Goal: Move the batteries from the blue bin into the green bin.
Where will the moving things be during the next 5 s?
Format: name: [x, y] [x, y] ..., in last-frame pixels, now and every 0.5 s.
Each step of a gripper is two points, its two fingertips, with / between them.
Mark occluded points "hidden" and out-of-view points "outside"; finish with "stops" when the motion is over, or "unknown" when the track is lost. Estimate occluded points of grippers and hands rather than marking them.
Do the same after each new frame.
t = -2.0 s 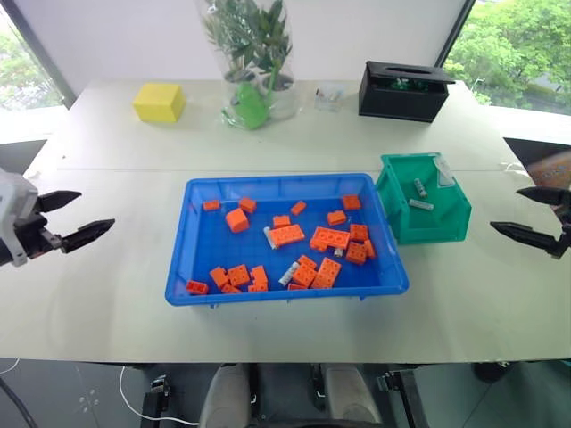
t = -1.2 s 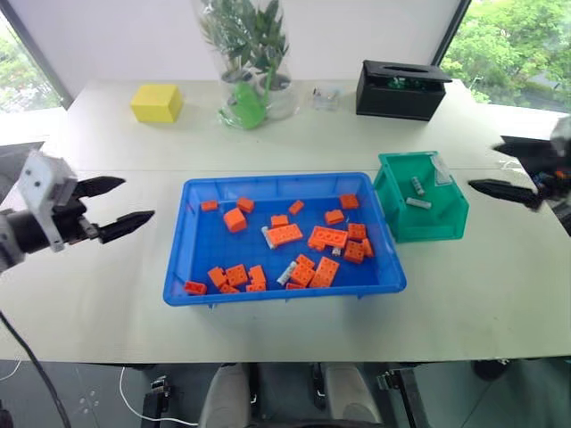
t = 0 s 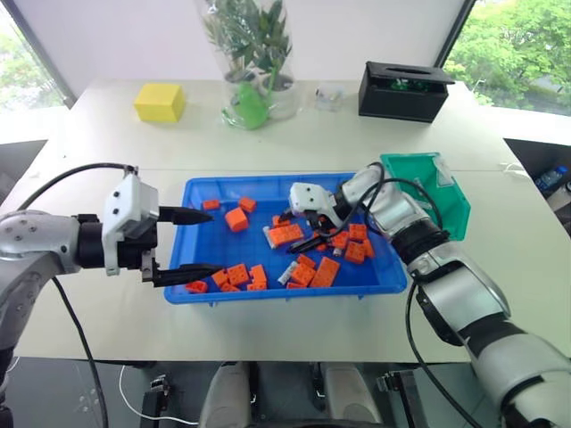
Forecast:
grey battery: [270, 237] [273, 236] [277, 235] [277, 235] [276, 234] [288, 234] [357, 225] [426, 217] hidden [434, 218] [434, 218]
long orange brick: [286, 235] [275, 225] [222, 243] stops
left gripper: [214, 218]/[224, 267] [211, 205]/[222, 254] [223, 205]/[229, 254] [222, 209]/[229, 256] [220, 212]/[228, 258] [219, 212]/[228, 257] [219, 205]/[230, 248] [219, 197]/[232, 239] [220, 199]/[235, 241] [218, 198]/[234, 240] [217, 192]/[234, 234]
right gripper: [277, 219]/[286, 251] [273, 215]/[276, 234] [217, 205]/[215, 249] [239, 212]/[236, 246] [262, 219]/[257, 243] [287, 220]/[281, 233] [341, 183]/[329, 201] [394, 146]/[377, 169] [304, 232]/[311, 260] [277, 254]/[286, 280] [275, 265]/[276, 276]

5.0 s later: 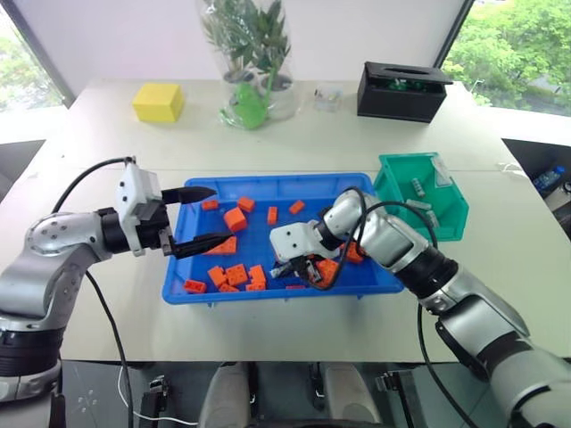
grey battery: [282, 269] [345, 169] [425, 189] hidden hidden hidden hidden [417, 198] hidden hidden hidden
long orange brick: hidden [331, 237] [331, 237] [331, 237] [332, 236] [335, 231] [318, 233] [259, 250] [256, 255] stops
left gripper: [217, 192]/[234, 234] [222, 195]/[237, 237] [226, 191]/[240, 233] [227, 192]/[241, 233] [227, 192]/[242, 234] [227, 192]/[242, 234] [227, 190]/[242, 233] [227, 186]/[241, 229] stops
right gripper: [275, 265]/[276, 276] [342, 166]/[337, 176] [432, 176]/[418, 189] [350, 193]/[340, 218] [334, 220]/[328, 247] [336, 223]/[331, 247] [320, 221]/[314, 236] [271, 215]/[266, 246] [329, 216]/[320, 254] [342, 217]/[333, 256] [342, 220]/[333, 256]

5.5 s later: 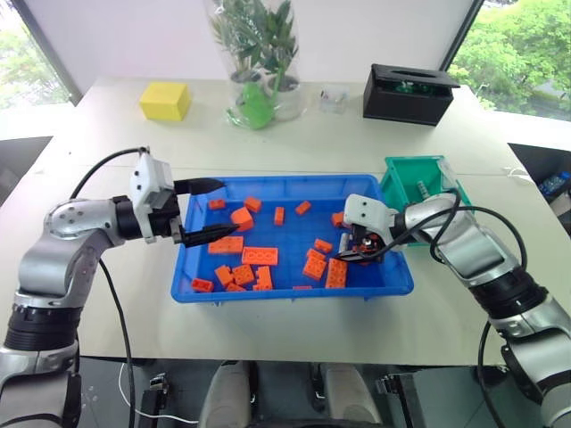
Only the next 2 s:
grey battery: [344, 244] [342, 244] [357, 220] [415, 215] [417, 217]
left gripper: [226, 184]/[240, 226] [225, 183]/[240, 224] [224, 183]/[239, 224] [209, 184]/[225, 224] [170, 179]/[188, 216]
right gripper: [342, 224]/[334, 257] [339, 228]/[334, 257] [359, 199]/[350, 226] [444, 173]/[418, 203] [478, 187]/[465, 226]

